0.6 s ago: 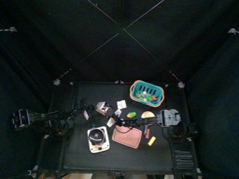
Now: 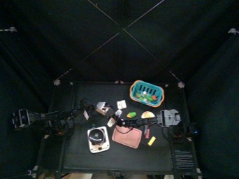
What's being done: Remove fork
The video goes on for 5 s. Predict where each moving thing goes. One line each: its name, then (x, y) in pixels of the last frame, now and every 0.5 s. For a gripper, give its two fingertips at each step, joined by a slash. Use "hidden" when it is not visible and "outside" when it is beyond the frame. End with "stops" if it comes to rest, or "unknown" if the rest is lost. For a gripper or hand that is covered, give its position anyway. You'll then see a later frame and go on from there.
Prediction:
left gripper: (94, 117)/(98, 109) (94, 117)/(98, 109) (93, 117)/(99, 108) (95, 117)/(101, 108) (100, 116)/(108, 107) (102, 116)/(110, 107) stops
right gripper: (106, 113)/(109, 109) (106, 113)/(109, 110) (106, 113)/(109, 110) (106, 113)/(109, 110) (106, 113)/(109, 110) (106, 113)/(109, 110) (107, 113)/(109, 110) (107, 113)/(109, 111) (109, 114)/(110, 113) (110, 115)/(111, 114) (111, 116)/(112, 115)

